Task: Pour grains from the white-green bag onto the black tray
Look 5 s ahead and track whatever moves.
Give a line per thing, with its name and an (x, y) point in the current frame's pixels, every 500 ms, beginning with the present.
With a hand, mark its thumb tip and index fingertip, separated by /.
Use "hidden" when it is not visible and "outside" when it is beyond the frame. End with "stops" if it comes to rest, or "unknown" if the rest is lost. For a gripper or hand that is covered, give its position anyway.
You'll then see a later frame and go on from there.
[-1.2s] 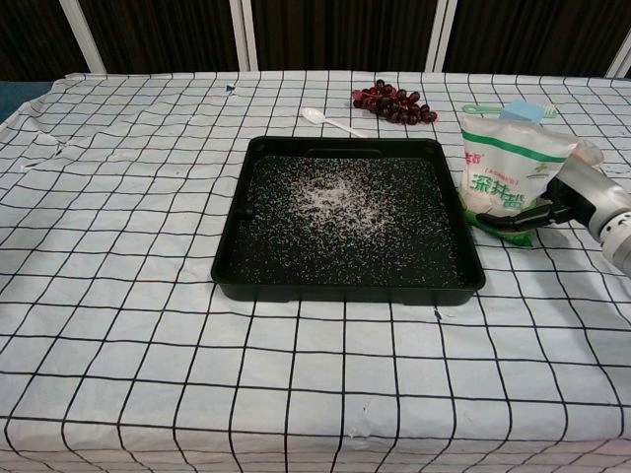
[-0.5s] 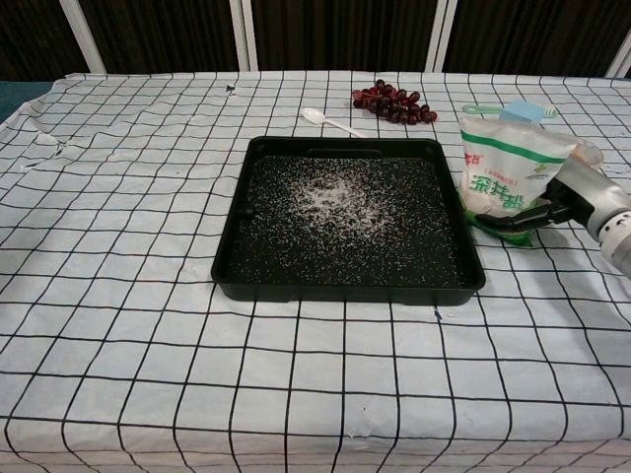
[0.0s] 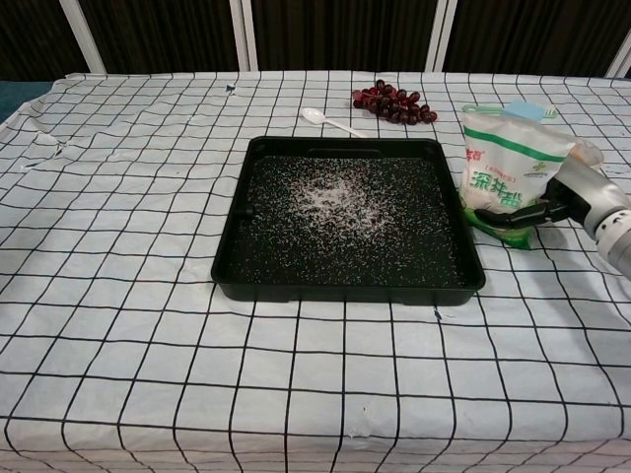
white-green salt bag: (508, 175) (510, 165) (524, 144) (510, 137) (485, 143) (479, 135) (486, 135) (492, 138) (487, 141) (471, 141) (439, 118)
right robot hand: (474, 212)/(491, 179) (477, 201)/(495, 167) (497, 184)/(511, 145) (502, 183)/(500, 139) (491, 187)/(481, 142) (493, 174)/(479, 132) (502, 170)/(486, 129) (510, 170)/(493, 131) (506, 172)/(488, 134) (488, 173)/(472, 134) (448, 162)/(439, 117)

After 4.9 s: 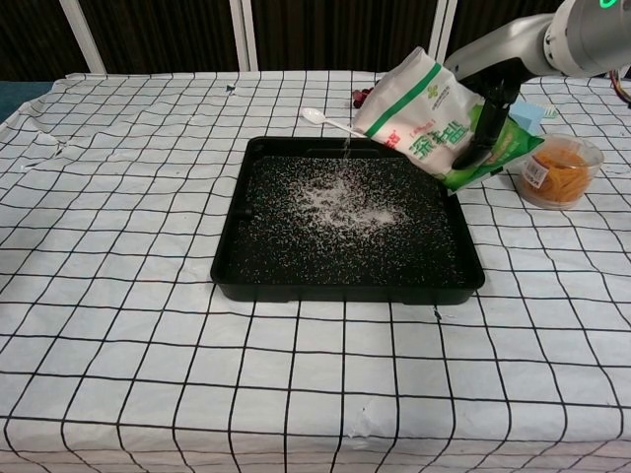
white-green salt bag: (442, 123) (437, 94) (473, 89) (531, 101) (549, 136) (538, 151) (523, 157) (509, 168) (506, 172) stops
right robot hand: (453, 166)/(442, 121) (434, 143)/(438, 96) (456, 138)/(468, 92) (500, 147)/(518, 103) (519, 175)/(537, 136) (508, 184)/(528, 149) (491, 189)/(512, 155) (478, 195)/(499, 162) (475, 200)/(496, 160) (488, 200)/(502, 144) (513, 188)/(518, 122)

